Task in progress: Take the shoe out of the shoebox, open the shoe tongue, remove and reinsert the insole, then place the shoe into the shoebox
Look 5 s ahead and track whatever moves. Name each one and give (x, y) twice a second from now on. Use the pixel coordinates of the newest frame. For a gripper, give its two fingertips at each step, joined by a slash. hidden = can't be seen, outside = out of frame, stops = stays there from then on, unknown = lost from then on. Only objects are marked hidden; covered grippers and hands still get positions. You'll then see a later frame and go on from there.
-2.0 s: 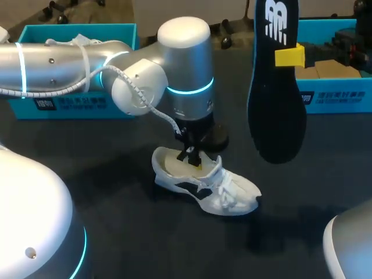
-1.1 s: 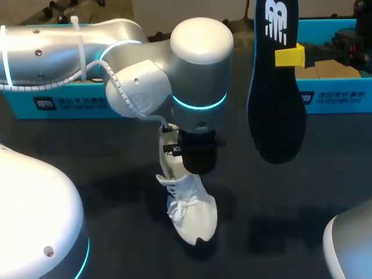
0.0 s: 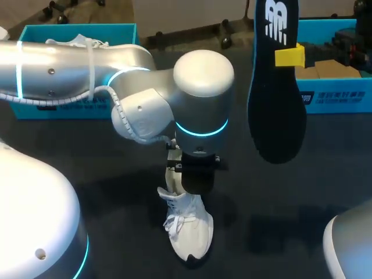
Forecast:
black and blue insole: (277, 80) (277, 80) (277, 80) (277, 80) (277, 80) (277, 80) (277, 80) (277, 80) (274, 83) (257, 82) (244, 76)
robot's left gripper: (196, 186)/(195, 186) (202, 189)/(201, 189) (217, 179)/(196, 180) (220, 145)/(188, 154) (203, 120)/(174, 134) (194, 118)/(169, 133) (193, 105)/(181, 124) (191, 107)/(183, 127) (185, 90)/(179, 111) (178, 85)/(177, 106) (178, 83)/(178, 104)
robot's right gripper: (275, 59)/(274, 59) (275, 59)/(274, 59) (275, 59)/(274, 59) (275, 59)/(274, 59) (275, 59)/(274, 59) (275, 59)/(275, 59) (275, 59)/(275, 59) (275, 60)/(274, 59) (275, 60)/(274, 60) (252, 62)/(252, 62) (237, 56)/(237, 56)

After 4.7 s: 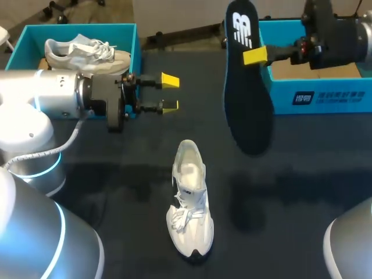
black and blue insole: (247, 80) (242, 74) (233, 88) (229, 91) (216, 92) (214, 93) (212, 92) (214, 92) (215, 92) (213, 93) (199, 98)
robot's left gripper: (178, 84)/(177, 104) (179, 83)/(178, 104) (178, 83)/(177, 104) (182, 85)/(182, 106) (195, 81)/(196, 103) (204, 82)/(204, 103) (214, 86)/(213, 96) (213, 88)/(212, 97) (215, 93)/(214, 95) (212, 92)/(211, 94) (194, 94)/(194, 96)
robot's right gripper: (243, 60)/(243, 60) (238, 54)/(238, 55) (227, 68)/(227, 68) (223, 70)/(223, 71) (210, 71)/(210, 71) (209, 74)/(209, 75) (207, 73)/(207, 74) (209, 74)/(209, 75) (210, 75)/(210, 75) (212, 71)/(214, 83) (223, 72)/(225, 97)

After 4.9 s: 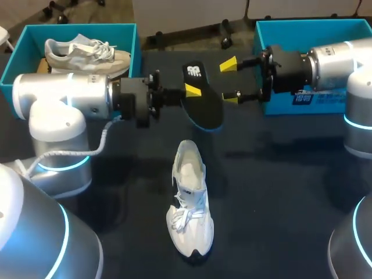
black and blue insole: (202, 98) (188, 96) (181, 84) (173, 79) (171, 80) (173, 86) (178, 99) (186, 105) (189, 106) stops
robot's left gripper: (199, 94)/(198, 96) (186, 93)/(186, 96) (182, 82)/(182, 85) (171, 81)/(171, 83) (171, 79)/(171, 80) (173, 84)/(173, 84) (178, 89)/(178, 88) (185, 93)/(185, 91) (188, 93)/(188, 91) stops
robot's right gripper: (221, 71)/(223, 96) (226, 73)/(228, 98) (226, 73)/(228, 98) (226, 73)/(228, 98) (226, 73)/(228, 98) (226, 73)/(228, 98) (226, 73)/(228, 98) (225, 76)/(231, 99) (221, 67)/(236, 87) (204, 59)/(231, 75) (179, 67)/(214, 74)

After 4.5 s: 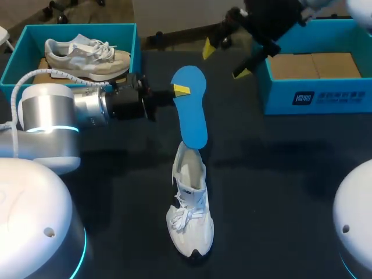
black and blue insole: (190, 106) (190, 106) (190, 106) (190, 106) (190, 106) (190, 106) (190, 106) (189, 105) (181, 97) (174, 88) (176, 71)
robot's left gripper: (189, 93)/(189, 91) (189, 93)/(189, 91) (189, 93)/(189, 91) (189, 93)/(189, 91) (189, 93)/(189, 91) (189, 93)/(189, 91) (189, 93)/(189, 91) (189, 93)/(189, 91) (183, 87)/(182, 86) (174, 81)/(173, 81) (176, 73)/(176, 74)
robot's right gripper: (204, 59)/(231, 75) (179, 67)/(214, 74) (169, 75)/(207, 74) (164, 75)/(202, 73) (179, 64)/(217, 68) (193, 71)/(226, 84) (198, 72)/(223, 92) (203, 76)/(220, 98) (207, 77)/(218, 101) stops

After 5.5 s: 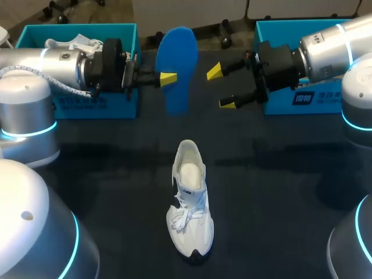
black and blue insole: (177, 68) (174, 73) (171, 78) (169, 83) (175, 83) (182, 83) (184, 82) (185, 81) (185, 80) (186, 79) (198, 79)
robot's left gripper: (176, 75)/(176, 76) (170, 82)/(170, 84) (168, 82)/(168, 84) (168, 80)/(168, 82) (175, 81)/(175, 83) (182, 80)/(182, 82) (184, 80)/(184, 82) (185, 78)/(185, 80) (185, 78)/(184, 79) (185, 78)/(185, 79) (168, 80)/(161, 99)
robot's right gripper: (208, 79)/(219, 103) (208, 79)/(219, 103) (208, 79)/(219, 103) (208, 79)/(219, 103) (204, 77)/(213, 102) (196, 81)/(201, 105) (189, 81)/(192, 92) (189, 86)/(190, 94) (186, 87)/(187, 92) (185, 89)/(186, 90) (197, 89)/(198, 90)

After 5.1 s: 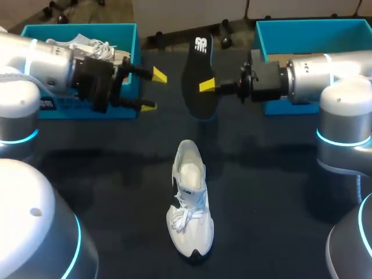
black and blue insole: (200, 78) (207, 76) (206, 78) (204, 85) (198, 94) (198, 98) (192, 103) (185, 110) (183, 115) (186, 119) (188, 122)
robot's left gripper: (165, 82)/(156, 104) (149, 86)/(131, 113) (150, 104)/(130, 133) (152, 115)/(132, 145) (151, 131)/(137, 161) (153, 137)/(145, 167) (153, 144)/(144, 172) (159, 146)/(150, 174) (160, 153)/(152, 180) (164, 153)/(156, 180) (164, 155)/(159, 182)
robot's right gripper: (200, 89)/(200, 90) (207, 90)/(207, 90) (206, 98)/(206, 98) (205, 103)/(205, 103) (199, 117)/(199, 116) (197, 120)/(197, 120) (189, 129)/(189, 129) (185, 131)/(185, 130) (182, 138)/(182, 137) (185, 141)/(185, 141) (187, 145)/(187, 144)

